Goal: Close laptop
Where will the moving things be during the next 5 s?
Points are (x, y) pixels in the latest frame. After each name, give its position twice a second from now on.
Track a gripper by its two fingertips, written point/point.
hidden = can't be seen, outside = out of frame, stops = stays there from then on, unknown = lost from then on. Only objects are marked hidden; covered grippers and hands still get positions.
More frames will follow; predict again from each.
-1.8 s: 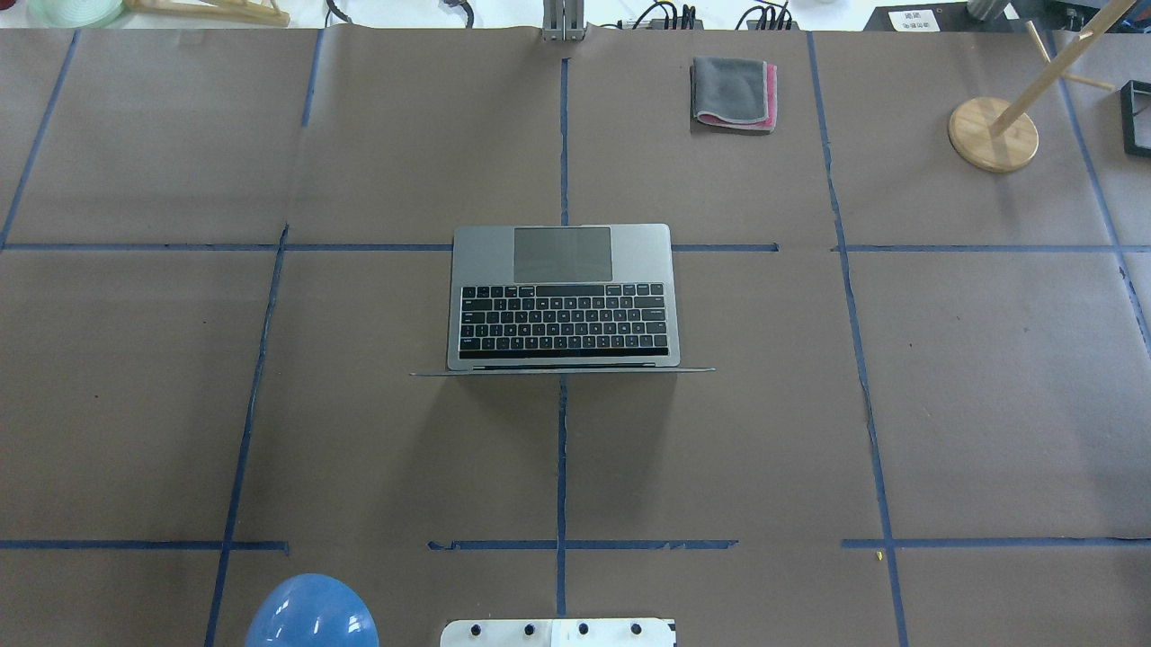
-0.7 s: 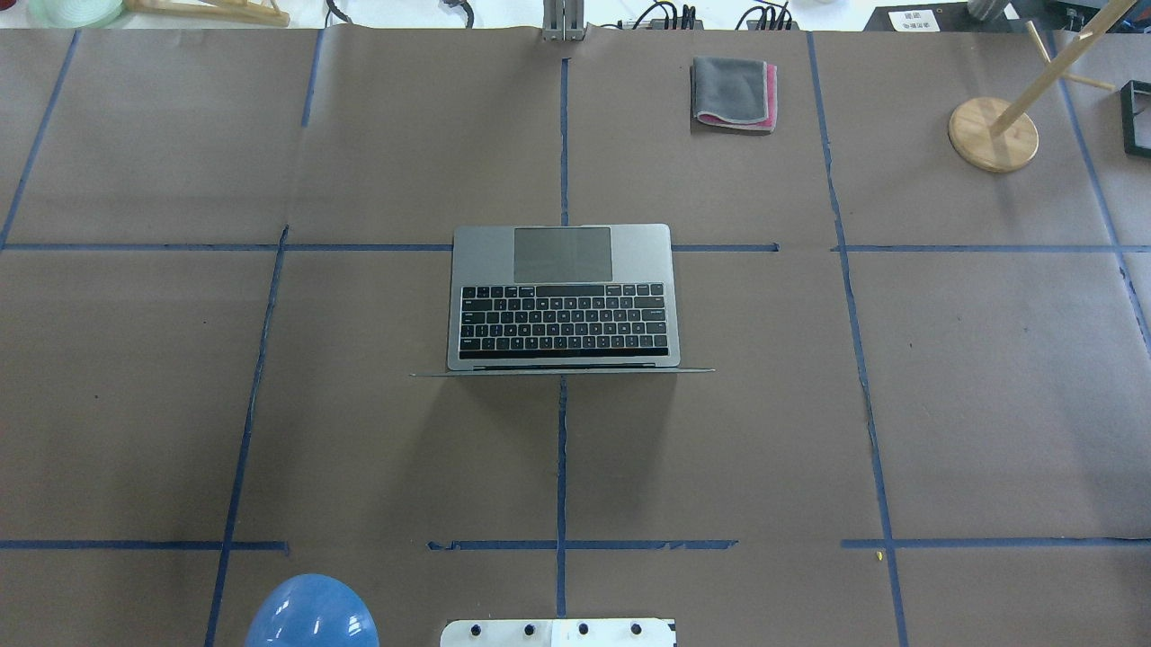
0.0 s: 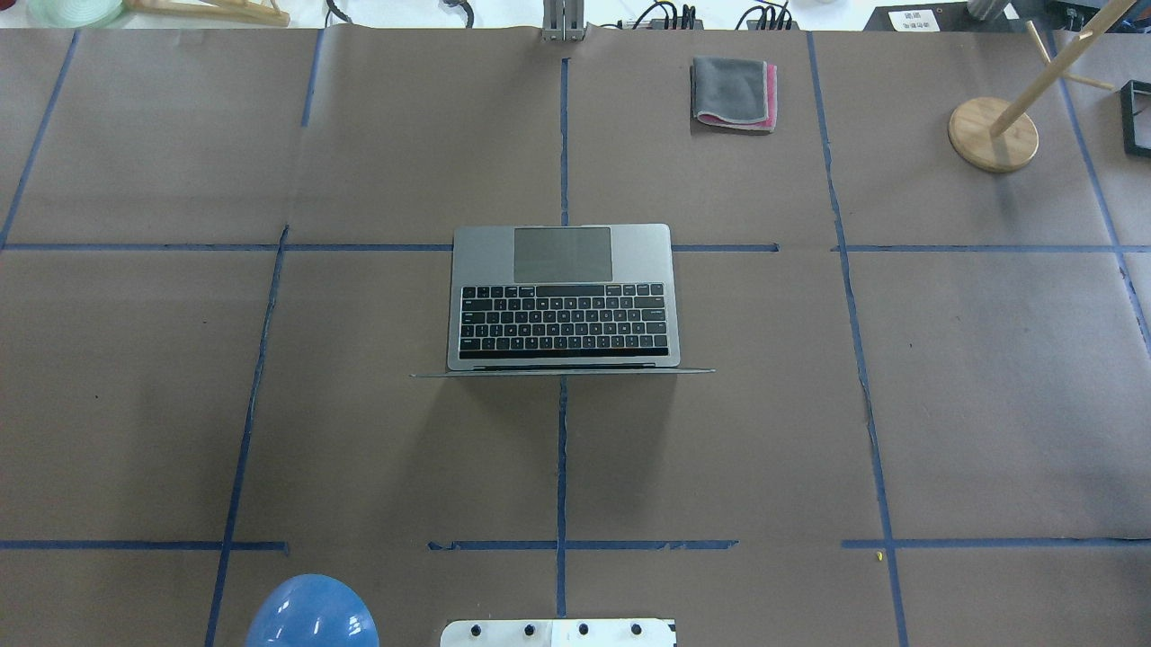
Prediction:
robot's left gripper: outside (84, 300)/(133, 319) (155, 334)/(200, 347) (240, 384)/(289, 393) (319, 433)/(358, 440) (404, 449)/(404, 449) (442, 442)/(442, 443) (455, 436)/(455, 436) (448, 414)/(449, 414) (439, 390)/(439, 390) (446, 374)/(447, 374)
robot's right gripper: outside (1059, 345)/(1103, 324) (898, 387)/(945, 377) (801, 439)/(849, 434) (746, 482)/(773, 480) (711, 477)/(711, 477) (690, 446)/(690, 446) (702, 404)/(702, 404) (699, 394)/(699, 394) (700, 390)/(700, 390) (695, 377)/(695, 377)

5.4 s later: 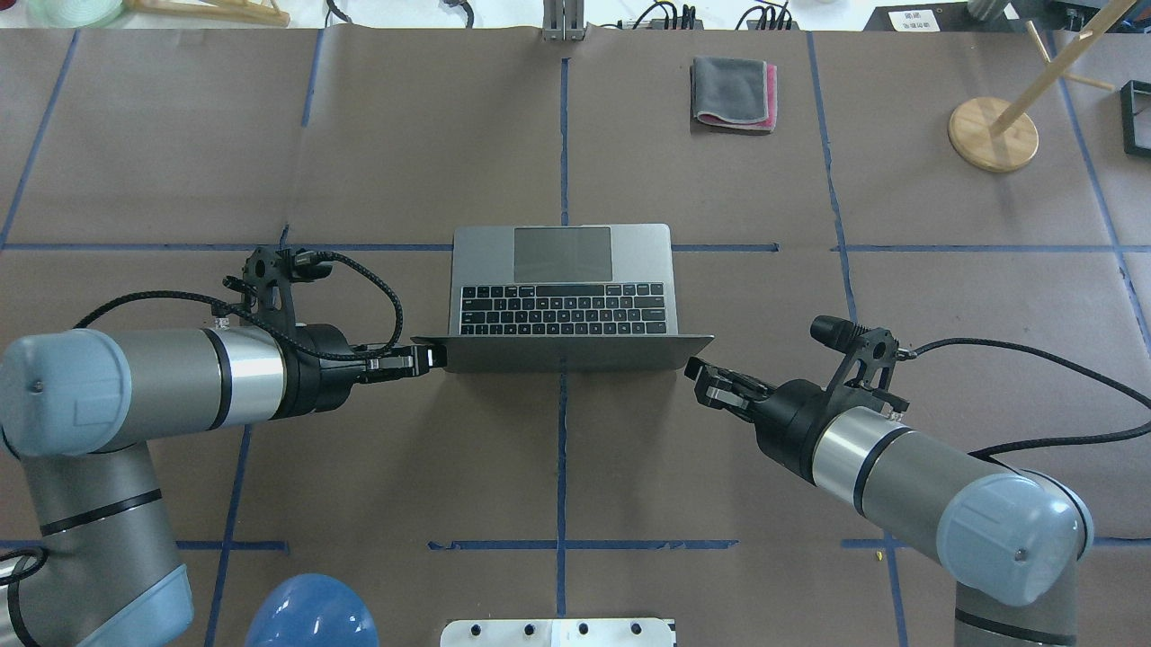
robot's left gripper: (446, 356)/(446, 356) (444, 334)/(444, 334) (442, 314)/(442, 314) (436, 295)/(436, 295) (451, 280)/(451, 280) (465, 264)/(465, 264) (471, 264)/(471, 264) (474, 265)/(474, 265) (456, 273)/(481, 269) (392, 288)/(454, 286) (259, 278)/(330, 291)
robot's right gripper: (689, 365)/(689, 365) (690, 344)/(690, 344) (671, 313)/(671, 313) (675, 289)/(675, 289) (661, 273)/(661, 273) (658, 267)/(658, 267) (648, 261)/(648, 261) (644, 266)/(647, 266) (641, 268)/(679, 279) (658, 266)/(722, 275) (767, 270)/(838, 266)

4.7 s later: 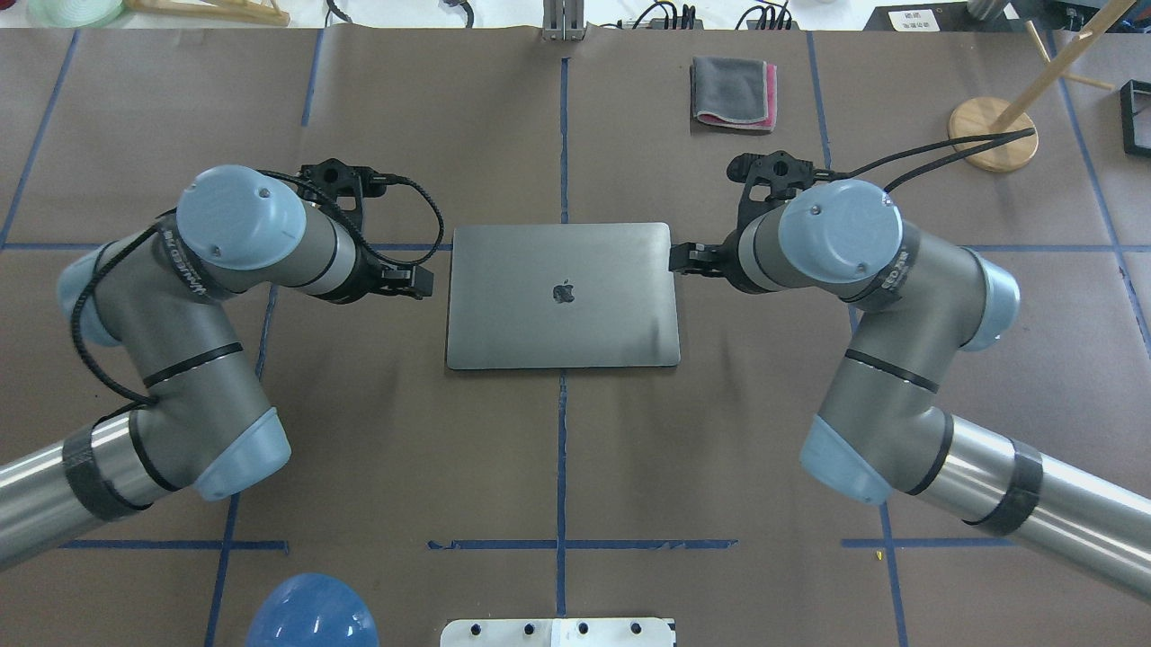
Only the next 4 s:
robot's left gripper: (358, 289)/(423, 292) (187, 268)/(259, 285) outside outside outside outside outside stops
robot's right gripper: (685, 268)/(751, 274) (819, 266)/(892, 258) (1055, 260)/(1127, 238) outside outside stops

